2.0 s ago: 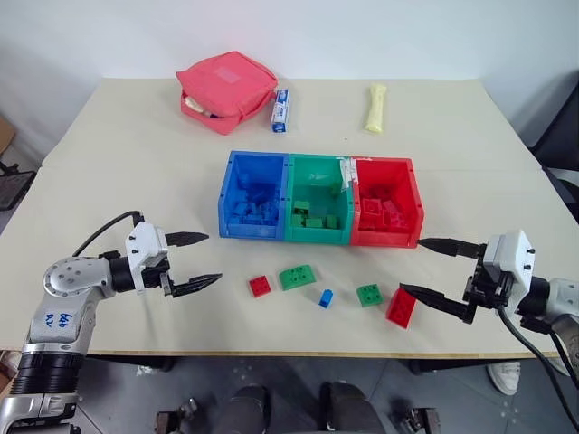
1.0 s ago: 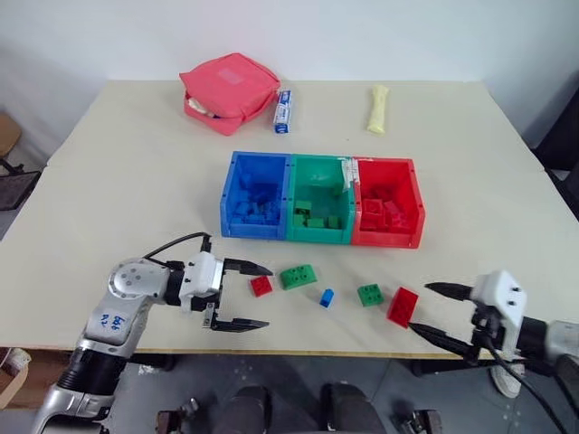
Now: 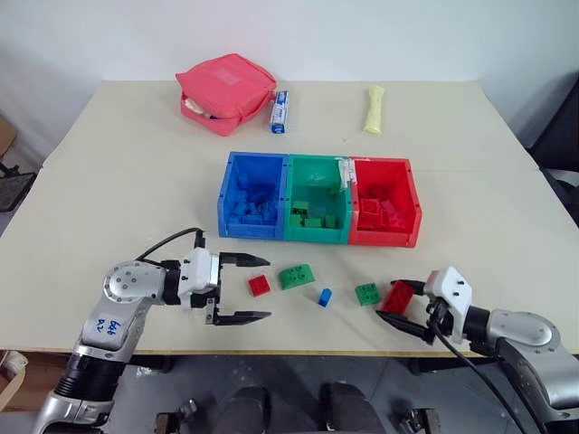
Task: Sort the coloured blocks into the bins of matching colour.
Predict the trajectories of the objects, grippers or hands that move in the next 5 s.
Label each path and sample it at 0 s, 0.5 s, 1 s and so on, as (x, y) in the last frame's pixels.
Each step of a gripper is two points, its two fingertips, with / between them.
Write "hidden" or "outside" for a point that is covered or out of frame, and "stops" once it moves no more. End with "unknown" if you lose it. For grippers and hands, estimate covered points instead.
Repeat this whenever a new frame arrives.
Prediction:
large red block: (397, 299) (402, 204) (387, 200) (384, 201) (384, 201) (384, 201) (384, 201) hidden (384, 201) stops
small green block: (367, 294) (367, 292) (367, 292) (367, 292) (367, 292) (360, 288) (343, 230) (333, 198) stops
left gripper: (271, 263)/(271, 314) (227, 233)/(247, 273) (231, 235)/(249, 275) (262, 241)/(266, 286) (262, 257)/(260, 302) (259, 250)/(262, 296) (236, 244)/(247, 287) (214, 247)/(232, 286) (252, 235)/(263, 276) (254, 257)/(255, 300) (238, 263)/(242, 308)
right gripper: (390, 282)/(375, 311) (409, 183)/(375, 209) (406, 179)/(378, 206) (474, 251)/(451, 287) (381, 259)/(379, 306) (364, 278)/(360, 298) (347, 222)/(339, 242) (337, 176)/(317, 205) (419, 247)/(402, 285) (350, 268)/(341, 311) (320, 279)/(311, 312)

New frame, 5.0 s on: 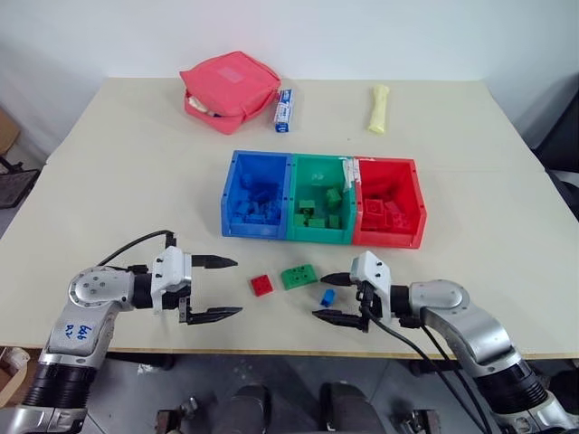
small blue block: (327, 297) (319, 265) (253, 179) (248, 188) (248, 188) (258, 187) (260, 187) (262, 186) hidden (258, 187) (263, 186)
long green block: (297, 277) (292, 277) (292, 277) (292, 277) (292, 277) (299, 277) (318, 254) (336, 231) (338, 186) (325, 193) (328, 195)
left gripper: (238, 263)/(242, 308) (229, 253)/(242, 296) (176, 263)/(204, 293) (183, 244)/(209, 276) (212, 243)/(224, 284) (271, 250)/(279, 289) (298, 235)/(307, 266) (326, 221)/(335, 243) (321, 181)/(336, 201) (261, 198)/(273, 232) (198, 239)/(213, 275)
right gripper: (320, 279)/(311, 312) (308, 259)/(307, 274) (254, 172)/(240, 187) (265, 168)/(250, 208) (375, 244)/(367, 290) (411, 274)/(400, 320) (415, 260)/(395, 302) (419, 245)/(389, 284) (435, 226)/(400, 259) (414, 227)/(386, 266) (372, 234)/(359, 279)

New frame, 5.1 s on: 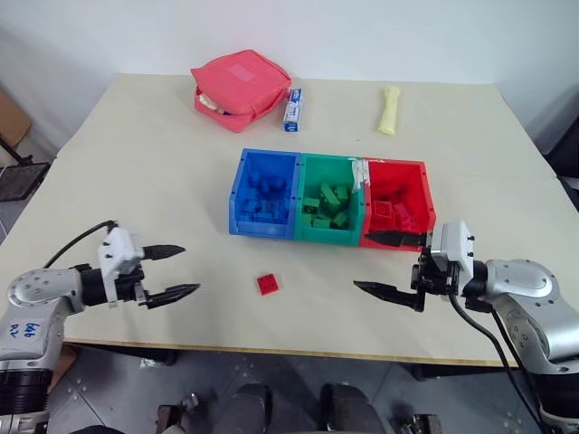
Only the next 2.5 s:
small red block: (263, 284) (263, 284) (283, 256) (346, 206) (398, 188) (392, 206)
left gripper: (185, 249)/(201, 285) (254, 265)/(265, 302) (278, 244)/(286, 267) (342, 198)/(350, 217) (384, 169)/(396, 197) (361, 166)/(375, 212)
right gripper: (363, 235)/(353, 282) (382, 292)/(379, 344) (401, 281)/(387, 328) (435, 264)/(405, 302) (452, 254)/(415, 287) (443, 242)/(406, 278)

